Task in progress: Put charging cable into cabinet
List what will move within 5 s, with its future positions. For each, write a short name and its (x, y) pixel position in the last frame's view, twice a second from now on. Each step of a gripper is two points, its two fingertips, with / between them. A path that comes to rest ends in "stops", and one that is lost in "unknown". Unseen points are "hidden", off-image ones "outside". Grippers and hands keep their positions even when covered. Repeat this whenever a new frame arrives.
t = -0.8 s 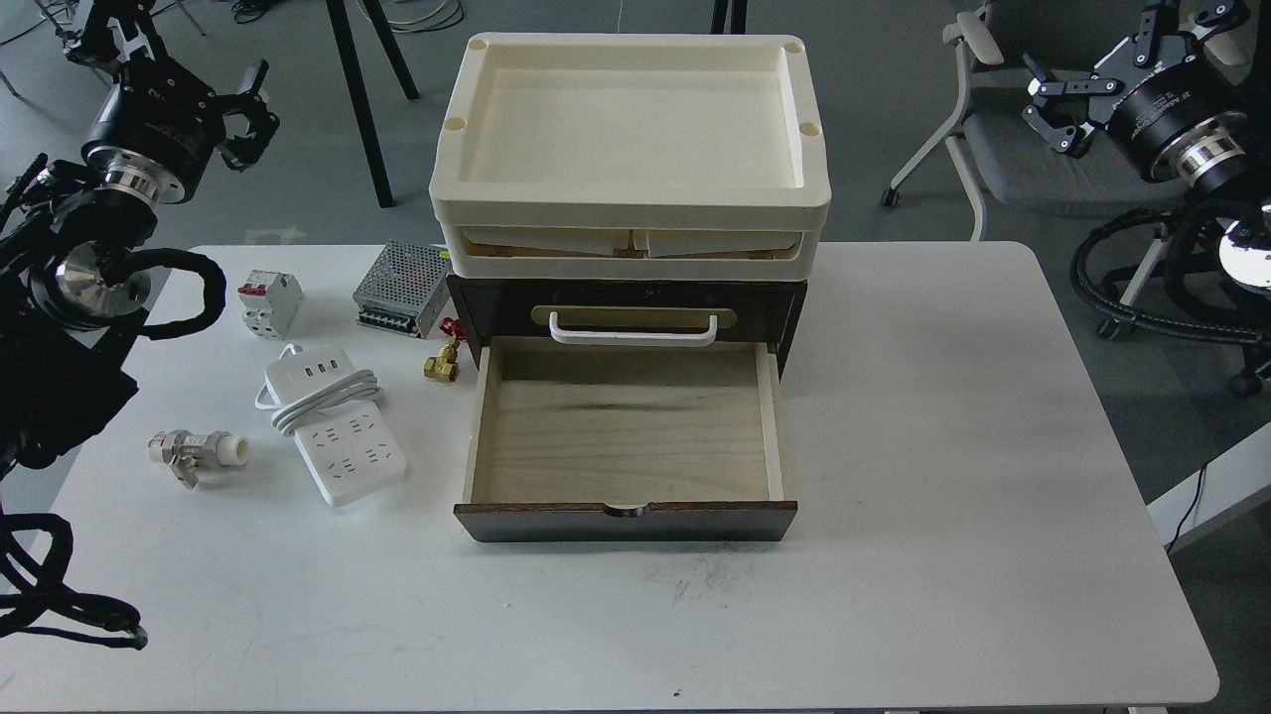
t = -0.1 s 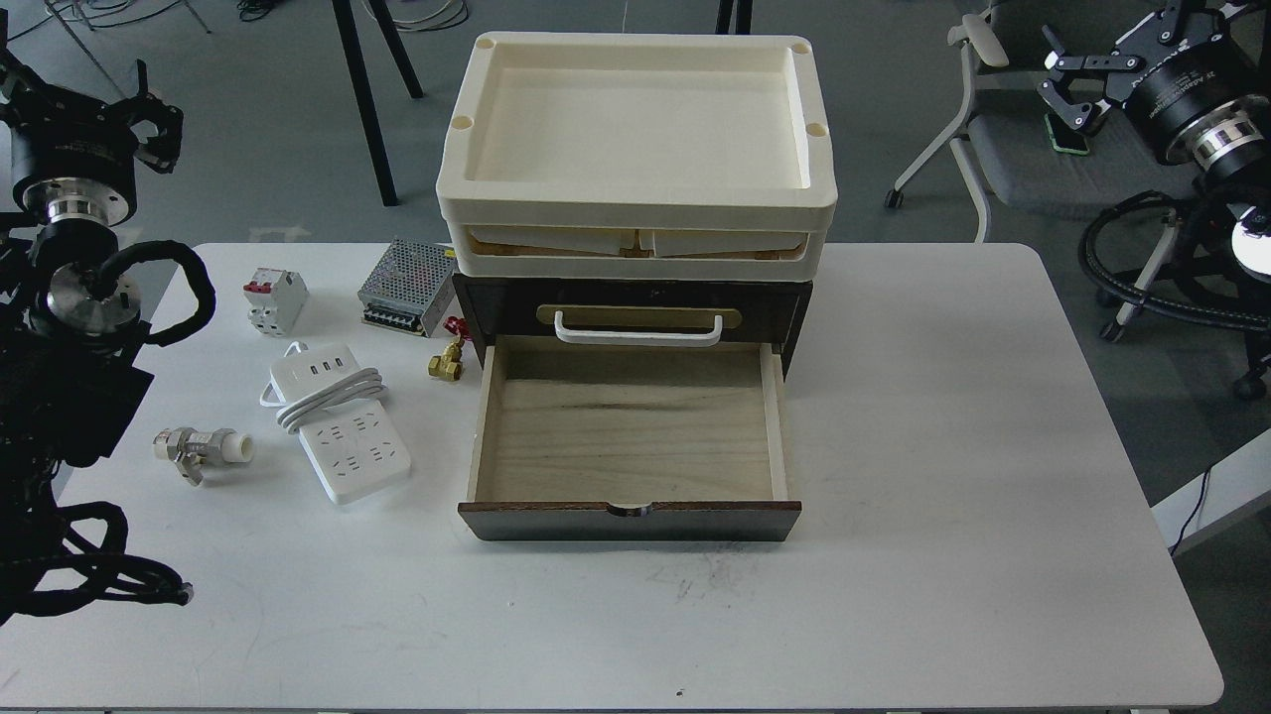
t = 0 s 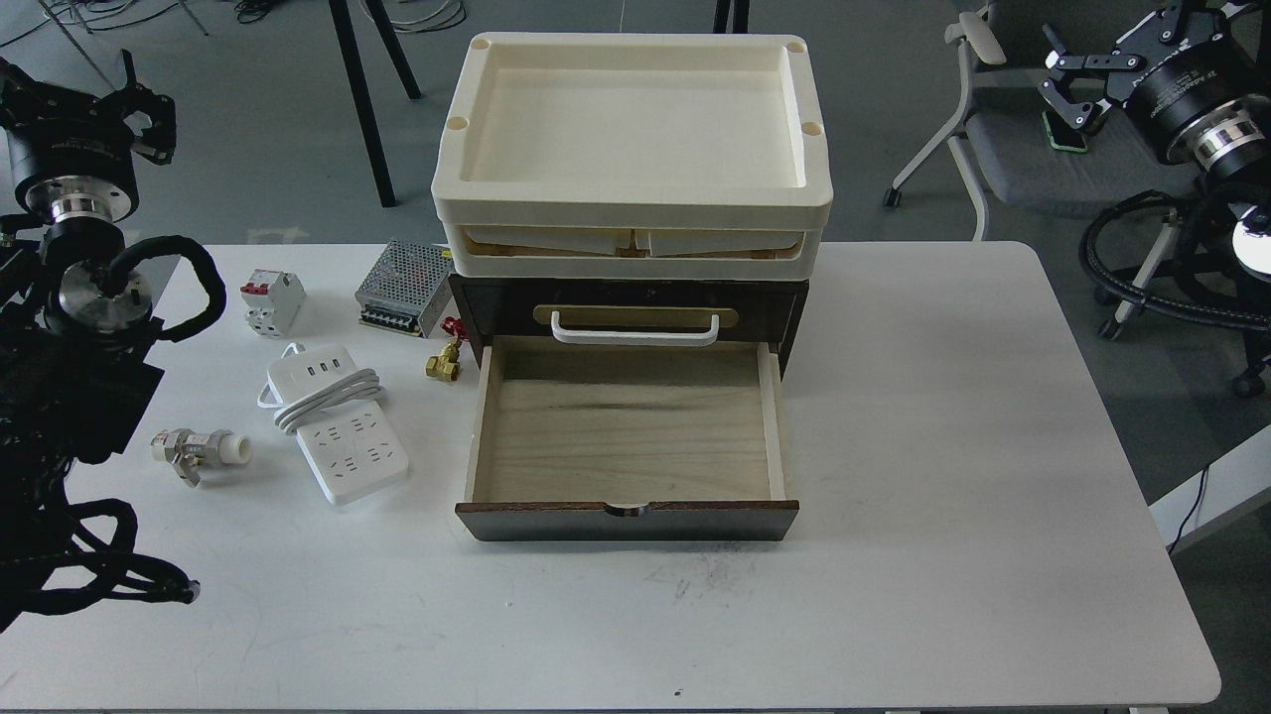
white power strip with cable: (334, 424) (334, 424) (334, 424) (334, 424) (334, 424) (334, 424) (336, 424) (307, 401) (342, 400) (518, 422) (591, 431)
robot's left gripper: outside/(139, 31) outside (359, 203)/(306, 183) (380, 400)/(328, 351) (384, 406)/(331, 363) (369, 409)/(333, 379) (351, 406)/(350, 405) (320, 386)/(320, 386) (266, 360)/(266, 360) (491, 377)/(491, 377) (570, 386)/(570, 386)
robot's right gripper: outside/(1057, 21) outside/(1129, 9) outside/(1173, 38) (1238, 11)/(1127, 95) (1250, 7)/(1136, 91) (1250, 11)/(1137, 95) (1258, 24)/(1145, 106) outside/(1159, 109) outside/(1193, 106) outside/(1206, 115) outside/(1204, 127)

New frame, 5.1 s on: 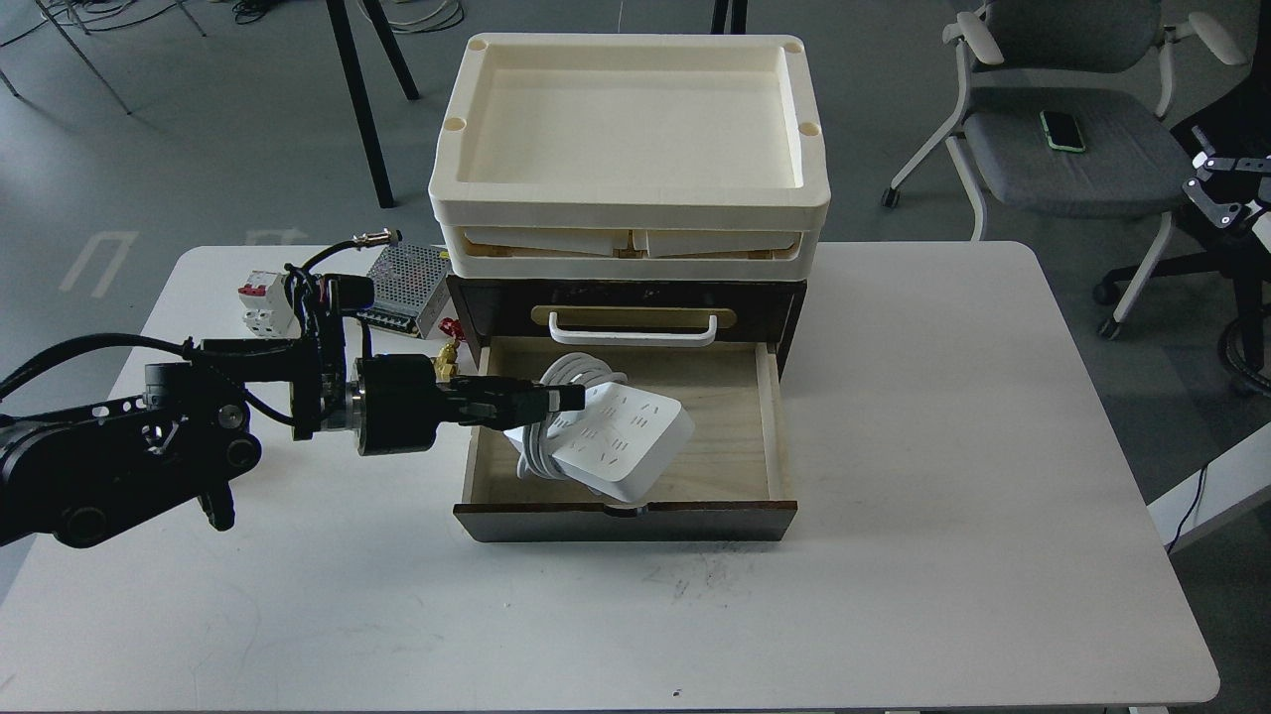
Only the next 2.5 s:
white power strip with cable: (598, 432) (593, 409) (587, 413) (618, 440) (626, 447) (626, 448)
robot's left gripper: (574, 396)/(574, 396) (567, 376)/(567, 376) (555, 386)/(555, 386) (604, 397)/(584, 408) (529, 352)/(511, 386) (163, 70)/(221, 145)
robot's right gripper: outside/(1204, 126) outside/(1205, 130) outside/(1206, 142) outside/(1210, 154) outside/(1225, 145) (1249, 9)/(1125, 91)

